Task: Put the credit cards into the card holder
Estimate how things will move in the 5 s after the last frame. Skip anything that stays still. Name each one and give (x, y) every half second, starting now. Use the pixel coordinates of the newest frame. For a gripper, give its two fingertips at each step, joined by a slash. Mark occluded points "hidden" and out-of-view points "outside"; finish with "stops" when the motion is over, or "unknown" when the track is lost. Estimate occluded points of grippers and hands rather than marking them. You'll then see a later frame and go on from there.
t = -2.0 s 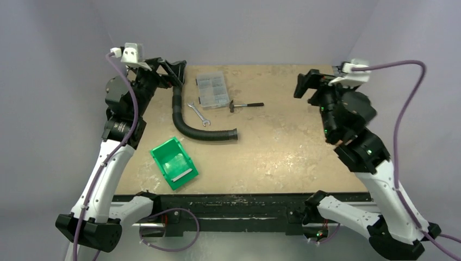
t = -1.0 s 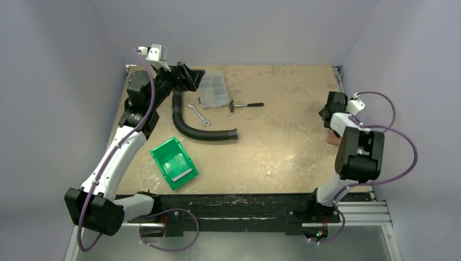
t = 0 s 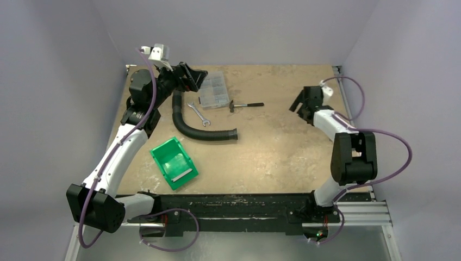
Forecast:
brown leather card holder: hidden (342, 136) (342, 136) (289, 133) (269, 133) (268, 133) (247, 147) (235, 156) (234, 158) (236, 158) (238, 158)
robot's left gripper: (188, 68)/(206, 71) (191, 69)/(209, 72) (193, 69)/(211, 73) (193, 69)/(211, 73) (195, 70)/(212, 74) (196, 72)/(213, 75) (197, 72)/(214, 75) (203, 81)/(219, 84) (216, 140)/(228, 143) (217, 155)/(227, 156) (225, 160)/(234, 161)
robot's right gripper: (297, 110)/(313, 120) (345, 116)/(358, 132) (340, 120)/(352, 136) (280, 114)/(295, 123) (260, 116)/(279, 121) (268, 119)/(285, 123) (254, 141)/(267, 142) (235, 154)/(251, 152) (246, 156)/(251, 157) (243, 153)/(247, 153) (247, 150)/(258, 148)

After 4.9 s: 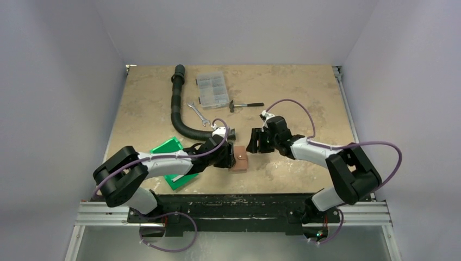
brown leather card holder: (238, 158) (239, 158) (239, 158) (239, 159) (239, 159) (239, 159) (240, 158) (241, 158) (244, 161) (248, 162) (254, 163)
robot's right gripper: (247, 149)/(257, 148) (240, 150)/(254, 147) (236, 155)/(246, 154) (238, 155)/(246, 155) (240, 157)/(248, 155) (240, 157)/(245, 156) (241, 156)/(241, 156) (247, 151)/(247, 151) (242, 153)/(242, 153) (266, 154)/(266, 154) (273, 158)/(274, 158)

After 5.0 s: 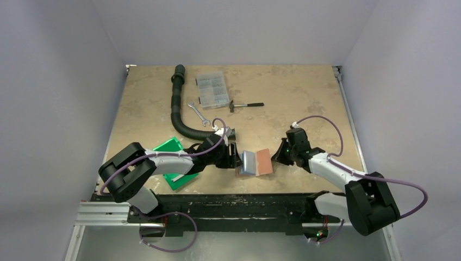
brown leather card holder: (254, 163) (254, 163) (262, 169) (267, 172) (265, 171) (264, 171) (262, 171) (240, 167) (244, 165) stops
robot's left gripper: (233, 163)/(242, 163) (237, 162)/(248, 163) (248, 164)/(260, 166) (250, 166)/(259, 167) (230, 160)/(240, 161) (235, 167)/(245, 168) (235, 163)/(246, 164) (218, 157)/(229, 157) (218, 164)/(228, 163) (222, 166)/(231, 165) (228, 164)/(241, 164)
robot's right gripper: (273, 158)/(274, 158) (259, 139)/(268, 140) (260, 153)/(271, 155) (267, 160)/(269, 161) (249, 156)/(251, 156) (259, 152)/(278, 154) (265, 169)/(272, 170) (246, 162)/(247, 162) (252, 158)/(261, 158) (256, 158)/(259, 158) (252, 157)/(260, 157)

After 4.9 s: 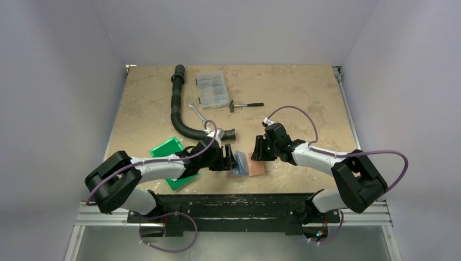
brown leather card holder: (246, 164) (248, 165) (249, 166) (250, 166) (249, 165) (241, 167) stops
robot's left gripper: (226, 165)/(238, 165) (235, 161)/(247, 162) (224, 155)/(239, 156) (216, 164)/(230, 164) (217, 165)/(231, 165) (222, 162)/(234, 162) (225, 156)/(235, 157) (224, 157)/(233, 157) (220, 158)/(229, 158) (227, 151)/(238, 153) (231, 163)/(239, 164)
robot's right gripper: (253, 157)/(259, 157) (257, 157)/(275, 157) (242, 158)/(254, 155) (239, 170)/(255, 164) (242, 169)/(251, 166) (237, 169)/(245, 168) (235, 169)/(240, 168) (236, 168)/(242, 168) (244, 164)/(253, 163) (252, 165)/(255, 164) (252, 164)/(255, 164)

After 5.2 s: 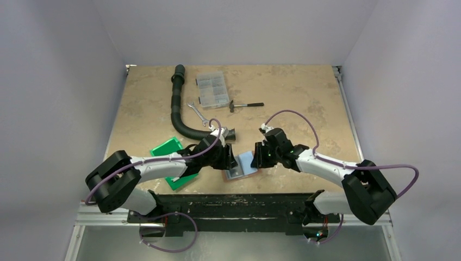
silver credit card: (181, 174) (181, 174) hidden (181, 174) (181, 174) (181, 174) (184, 172) (188, 167) (192, 160) stops
robot's left gripper: (229, 163)/(236, 164) (236, 158)/(246, 160) (229, 167)/(239, 168) (212, 146)/(228, 145) (177, 139)/(199, 138) (161, 141)/(185, 136) (165, 149)/(186, 144) (174, 152)/(195, 147) (181, 155)/(201, 150) (188, 156)/(208, 152) (192, 158)/(208, 155)
robot's right gripper: (251, 165)/(256, 164) (246, 157)/(255, 155) (248, 165)/(252, 165) (249, 146)/(261, 144) (208, 163)/(217, 155) (195, 176)/(204, 170) (193, 171)/(200, 167) (196, 155)/(204, 151) (205, 146)/(217, 141) (229, 148)/(242, 145) (236, 145)/(249, 143)

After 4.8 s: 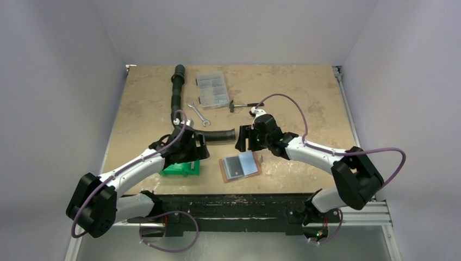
silver credit card: (192, 160) (194, 161) (196, 162) (196, 162) (196, 162) (197, 162) hidden (202, 121) (225, 124) (227, 127) (245, 128)
robot's left gripper: (191, 158)/(208, 155) (194, 157)/(207, 154) (195, 156)/(204, 154) (196, 156)/(202, 155) (195, 156)/(199, 156) (195, 155)/(198, 155) (184, 129)/(185, 129) (207, 119)/(208, 119) (222, 117)/(223, 117) (224, 120)/(224, 120) (215, 130)/(227, 126)
robot's right gripper: (236, 146)/(249, 144) (236, 145)/(249, 143) (237, 147)/(250, 145) (236, 148)/(249, 146) (236, 149)/(249, 147) (235, 149)/(248, 147) (237, 150)/(249, 148) (229, 148)/(237, 142) (231, 139)/(232, 136) (233, 129)/(233, 129) (254, 117)/(254, 117)

